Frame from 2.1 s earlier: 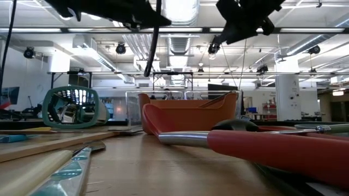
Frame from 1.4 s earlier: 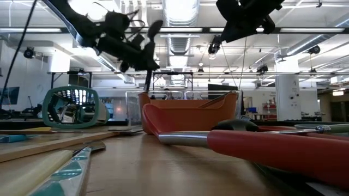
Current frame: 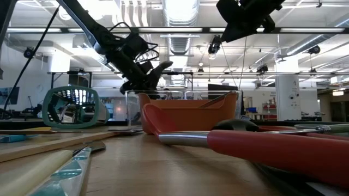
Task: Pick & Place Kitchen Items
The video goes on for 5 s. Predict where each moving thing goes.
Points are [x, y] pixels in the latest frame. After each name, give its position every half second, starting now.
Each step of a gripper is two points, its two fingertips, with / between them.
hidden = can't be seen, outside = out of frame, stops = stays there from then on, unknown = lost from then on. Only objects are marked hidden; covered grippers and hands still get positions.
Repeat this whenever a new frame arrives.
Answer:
black serving spoon: [149, 88] [149, 91] [150, 98] [153, 104] [152, 111] [153, 113] [153, 113] [153, 113] [155, 113] [159, 113] [159, 113]
clear plastic bin: [154, 110] [152, 110] [150, 110] [148, 110] [143, 110] [143, 110] [143, 110] [144, 110] [147, 110] [154, 110] [153, 110]
robot's left gripper: [155, 97]/[157, 96] [154, 96]/[157, 96] [155, 106]/[158, 105] [159, 112]/[161, 112] [157, 112]/[163, 111] [159, 94]/[165, 92] [122, 77]/[123, 76] [104, 95]/[100, 95] [119, 97]/[117, 98] [121, 96]/[119, 97] [99, 96]/[99, 94]

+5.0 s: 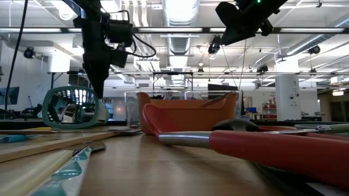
dark wooden spatula: [55, 132] [55, 132] [55, 132] [55, 132] [55, 132] [55, 132] [55, 132] [55, 132] [55, 132] [60, 130] [61, 121]
robot's left gripper: [99, 96]/[99, 94] [82, 96]/[78, 93] [110, 77]/[106, 76] [95, 85]/[90, 82] [76, 111]/[69, 108] [65, 121]/[58, 118] [56, 131]/[46, 127] [55, 141]/[44, 140] [60, 153]/[49, 158] [73, 151]/[64, 156] [71, 151]/[71, 152]

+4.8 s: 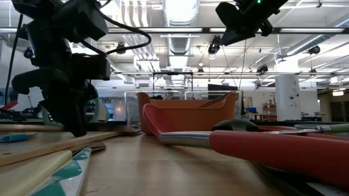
dark wooden spatula: [65, 128] [55, 110] [128, 31] [143, 27] [158, 22] [171, 19] [175, 19] [179, 19] [186, 26] [197, 42] [208, 59]
robot's left gripper: [71, 154]/[68, 156] [78, 114]/[78, 114] [141, 25]/[141, 25] [159, 1]/[159, 1] outside outside outside outside [163, 20]/[158, 13] [140, 39]/[139, 35] [138, 40]/[137, 36]
robot's right gripper: [220, 44]/[223, 45] [220, 44]/[223, 45] [220, 44]/[223, 45] [211, 34]/[213, 35] [196, 6]/[197, 8] [180, 5]/[183, 10] [158, 10]/[163, 14] [165, 14]/[165, 14] [185, 17]/[185, 17] [202, 35]/[202, 35] [211, 62]/[211, 62]

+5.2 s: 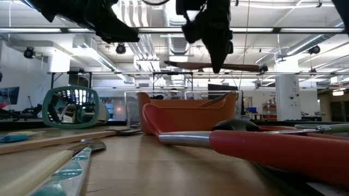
dark wooden spatula: [213, 66] [209, 78] [206, 90] [204, 98] [203, 102] [201, 107] stops
robot's left gripper: [138, 40]/[137, 36] [137, 42]/[136, 38] [136, 43]/[135, 39] [137, 43]/[135, 39] [137, 43]/[135, 39] [137, 42]/[136, 38] [137, 42]/[136, 38] [135, 45]/[134, 40] [135, 40]/[133, 34] [138, 32]/[137, 26] [135, 43]/[131, 35]
robot's right gripper: [216, 72]/[216, 72] [215, 84]/[215, 84] [209, 97]/[210, 97] [206, 100]/[207, 101] [203, 101]/[204, 101] [198, 73]/[199, 74] [209, 17]/[210, 19] outside [256, 10]/[257, 11] [234, 25]/[235, 27] [201, 18]/[203, 20]

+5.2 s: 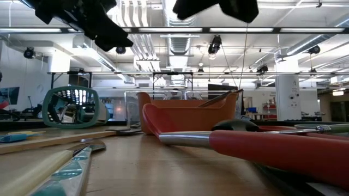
red spoon with steel neck: [240, 143] [240, 143] [240, 143] [240, 143] [240, 143] [240, 143] [240, 143] [248, 141] [240, 100] [198, 52] [164, 14]
robot's left gripper: [131, 44]/[126, 36] [131, 54]/[122, 49] [138, 37]/[114, 36] [154, 57]/[122, 58] [176, 95]/[142, 102] [189, 117]/[165, 125] [182, 145]/[164, 151] [178, 140]/[171, 142] [151, 104]/[144, 105] [137, 41]/[134, 43] [130, 23]/[127, 26]
robot's right gripper: [177, 15]/[179, 18] [235, 45]/[237, 46] [256, 35]/[258, 35] [268, 46]/[269, 46] [267, 48]/[268, 48] [261, 47]/[263, 47] [262, 47]/[263, 48] [261, 47]/[262, 48] [261, 47]/[262, 48] [257, 44]/[258, 44] [230, 28]/[231, 29]

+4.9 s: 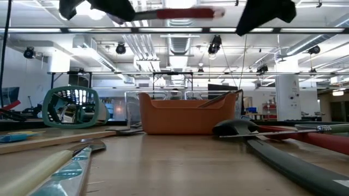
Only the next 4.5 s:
red spoon with steel neck: [164, 14] [163, 16] [163, 17] [162, 19] [162, 21] [162, 22] [165, 20] [170, 11] [173, 4] [172, 1]
robot's left gripper: [133, 17]/[131, 19] [137, 24]/[134, 27] [140, 16]/[137, 19] [145, 9]/[143, 12] [145, 9]/[143, 12] [151, 1]/[142, 14] outside outside/[117, 0] outside outside
robot's right gripper: [238, 34]/[239, 35] [202, 14]/[203, 16] outside/[193, 8] [172, 20]/[179, 35] [168, 30]/[170, 35] [168, 31]/[170, 36] [169, 40]/[171, 43] [171, 23]/[174, 26] outside outside

